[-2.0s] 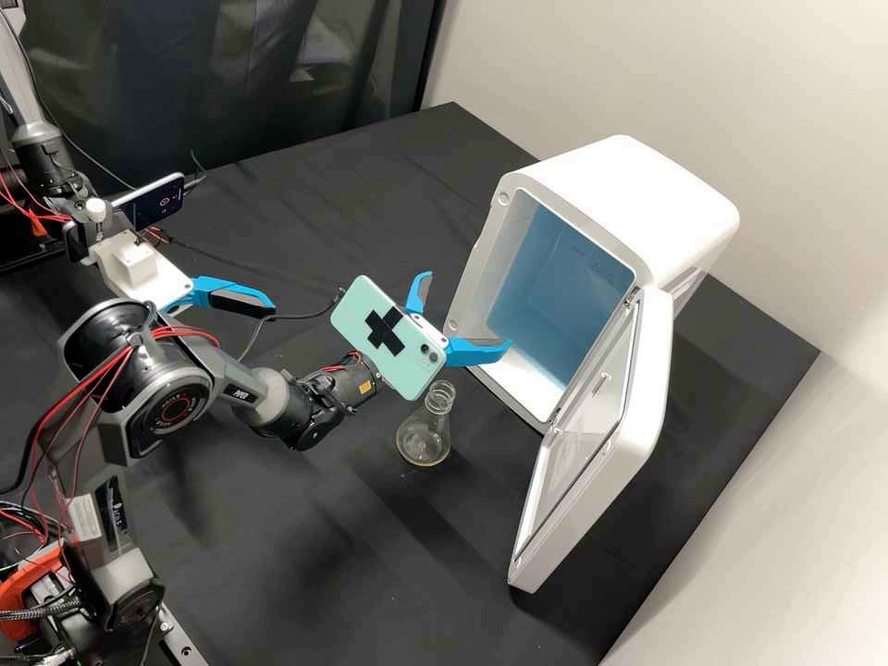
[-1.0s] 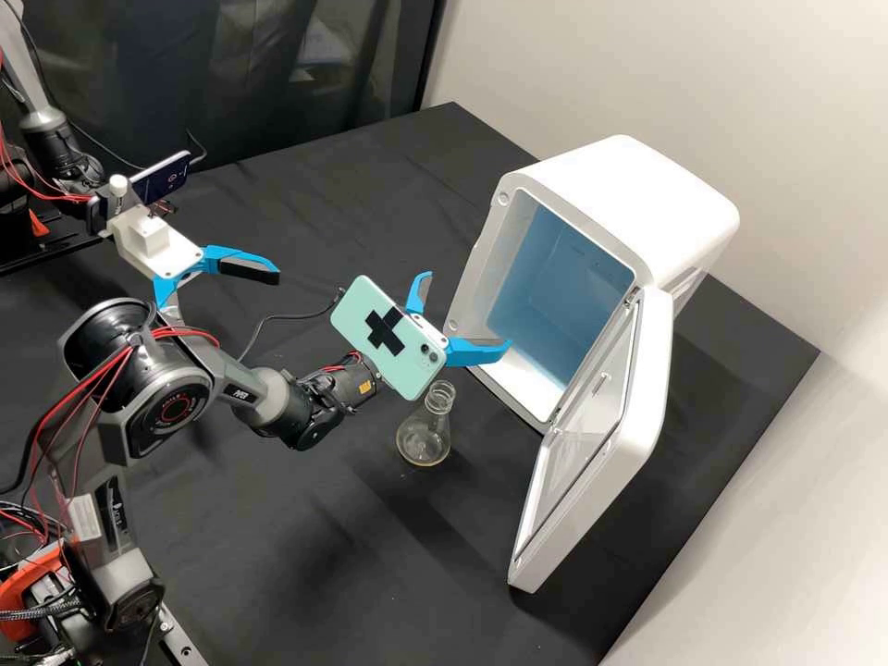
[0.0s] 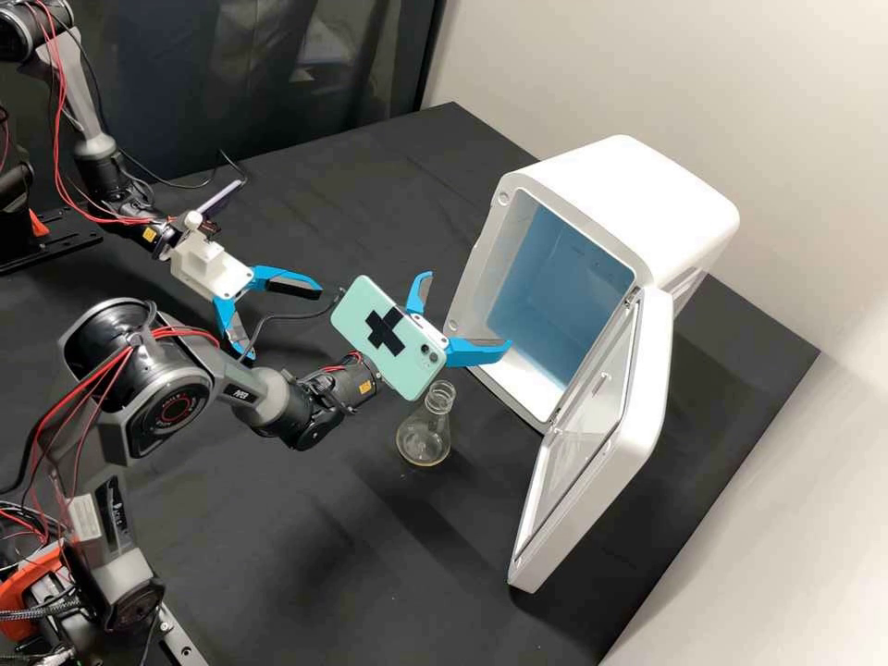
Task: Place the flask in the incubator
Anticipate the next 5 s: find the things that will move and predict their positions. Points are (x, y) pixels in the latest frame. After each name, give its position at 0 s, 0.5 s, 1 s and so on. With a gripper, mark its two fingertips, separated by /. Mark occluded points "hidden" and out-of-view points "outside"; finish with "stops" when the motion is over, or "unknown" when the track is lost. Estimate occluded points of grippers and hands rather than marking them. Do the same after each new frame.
left gripper: (322, 293)/(253, 359) (321, 290)/(248, 351) (323, 285)/(252, 344) (327, 279)/(259, 339) stops
right gripper: (429, 272)/(511, 343) (430, 272)/(512, 342) (414, 289)/(496, 360) (389, 315)/(472, 388) (396, 350)/(473, 427) (424, 370)/(493, 451) (412, 371)/(482, 444) (408, 373)/(476, 444) (419, 382)/(475, 442) (433, 386)/(477, 433) (446, 382)/(483, 422)

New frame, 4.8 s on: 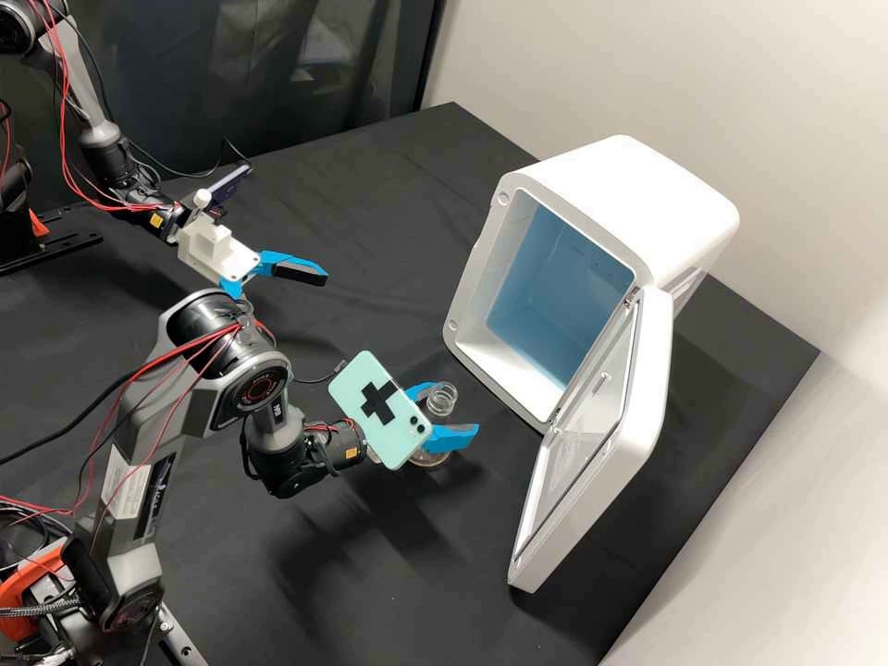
clear glass conical flask: (430, 426) (442, 420) (453, 414) (470, 404) (511, 378) (525, 355) (535, 341) (537, 323) stops
right gripper: (440, 384)/(479, 426) (452, 379)/(488, 417) (464, 373)/(497, 408) (482, 364)/(512, 396) (524, 336)/(551, 371) (538, 316)/(565, 350) (550, 304)/(576, 337) (553, 286)/(579, 317) stops

